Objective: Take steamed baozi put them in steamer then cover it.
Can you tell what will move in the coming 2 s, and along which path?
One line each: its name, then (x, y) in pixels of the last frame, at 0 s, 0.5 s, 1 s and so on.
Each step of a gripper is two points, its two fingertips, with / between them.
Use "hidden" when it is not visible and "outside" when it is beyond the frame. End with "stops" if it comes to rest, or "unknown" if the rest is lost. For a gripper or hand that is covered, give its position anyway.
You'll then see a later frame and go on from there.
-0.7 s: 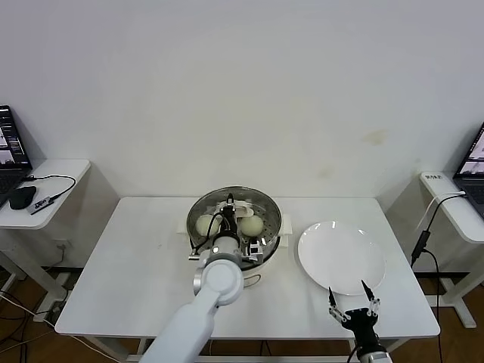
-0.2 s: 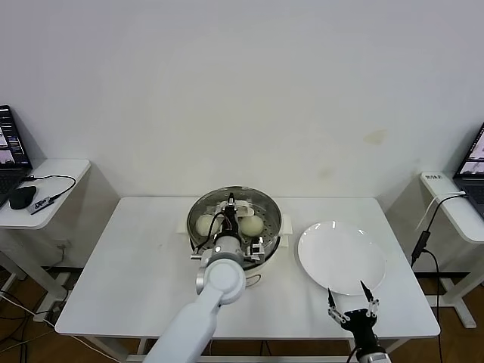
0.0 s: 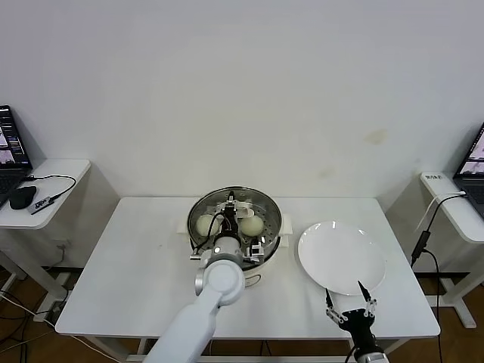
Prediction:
robot's left gripper: (233, 191)/(234, 196) (230, 186)/(232, 204) (212, 195)/(224, 218) (152, 238)/(186, 252) (116, 280)/(152, 279)
robot's right gripper: (359, 281)/(328, 287) (357, 282)/(326, 288) (362, 284)/(331, 291) (360, 287)/(330, 294) (350, 296)/(320, 304)

